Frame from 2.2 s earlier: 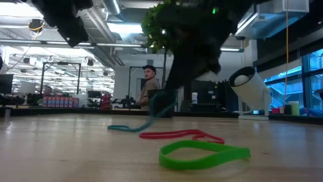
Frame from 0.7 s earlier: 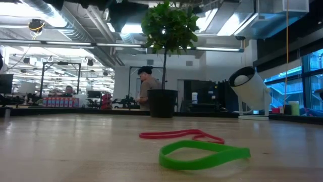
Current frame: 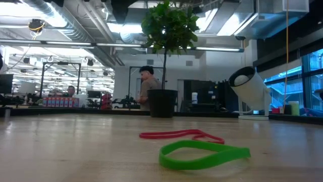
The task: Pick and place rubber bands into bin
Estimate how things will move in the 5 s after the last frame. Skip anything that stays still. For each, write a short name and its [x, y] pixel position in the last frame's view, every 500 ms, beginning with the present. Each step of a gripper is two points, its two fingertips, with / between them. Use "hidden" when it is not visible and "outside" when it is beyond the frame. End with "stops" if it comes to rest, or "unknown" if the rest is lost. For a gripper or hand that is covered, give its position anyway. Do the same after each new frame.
robot's left gripper: outside [147, 4]/outside outside outside outside outside outside outside outside [68, 28]/[66, 19] [100, 44]/[100, 36]
robot's right gripper: outside outside outside outside [272, 47]/[272, 47] [278, 47]/[277, 49] [288, 42]/[287, 44] [283, 36]/[283, 37] [256, 27]/[256, 27] [255, 37]/[255, 38] [252, 57]/[252, 59]

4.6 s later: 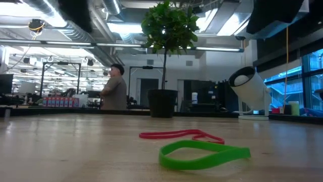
red rubber band: [182, 136] [182, 136] [182, 136] [182, 136] [189, 136] [195, 136] [181, 89] [168, 42] [157, 26] [88, 52] hidden
robot's left gripper: [86, 31]/[84, 22] [101, 46]/[101, 38] [101, 46]/[102, 38] [101, 46]/[102, 38] [105, 43]/[106, 34] [107, 42]/[108, 32] outside outside outside outside outside
robot's right gripper: [253, 36]/[253, 37] [252, 61]/[252, 63] [241, 64]/[241, 66] [229, 81]/[229, 84] [197, 135]/[201, 131] [202, 140]/[203, 139] [185, 25]/[185, 25] outside outside [180, 4]/[183, 10] [243, 43]/[243, 44]

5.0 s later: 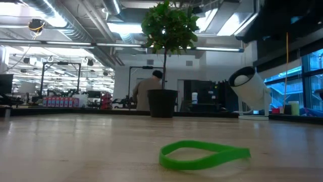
robot's left gripper: outside outside outside outside [3, 27]/outside outside outside outside outside outside outside
robot's right gripper: [243, 43]/[243, 44] [253, 47]/[253, 48] [253, 42]/[252, 43] [249, 32]/[248, 33] [259, 23]/[259, 23] outside outside outside outside outside outside

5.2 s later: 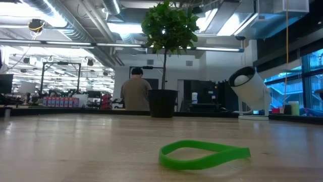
teal rubber band: hidden [191, 129] [191, 129] [191, 129] [191, 129] [202, 107] [212, 85] [223, 63] hidden hidden hidden
robot's left gripper: outside outside outside outside outside [109, 2]/outside [132, 1]/outside outside outside outside outside
robot's right gripper: outside outside [214, 20]/[216, 23] [225, 74]/[227, 79] [203, 109]/[204, 108] [210, 156]/[207, 151] [223, 106]/[223, 106] [224, 37]/[224, 37] outside outside outside

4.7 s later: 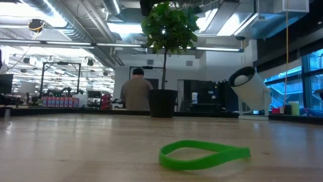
robot's left gripper: outside outside outside outside outside outside outside [58, 13]/[50, 1] [142, 26]/[138, 15] [183, 91]/[182, 87] [197, 150]/[194, 158]
robot's right gripper: outside outside [201, 6]/[200, 11] [206, 16]/[205, 20] [199, 14]/[199, 18] [189, 1]/[189, 2] [203, 14]/[203, 15] [292, 41]/[292, 41] outside outside outside

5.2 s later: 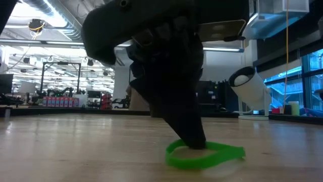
green rubber band: [205, 154] [116, 53] hidden hidden hidden hidden hidden hidden hidden hidden hidden
robot's left gripper: [184, 162]/[181, 171] [111, 55]/[111, 55] outside outside outside outside outside [45, 3]/outside [90, 1]/outside [112, 0]/outside outside

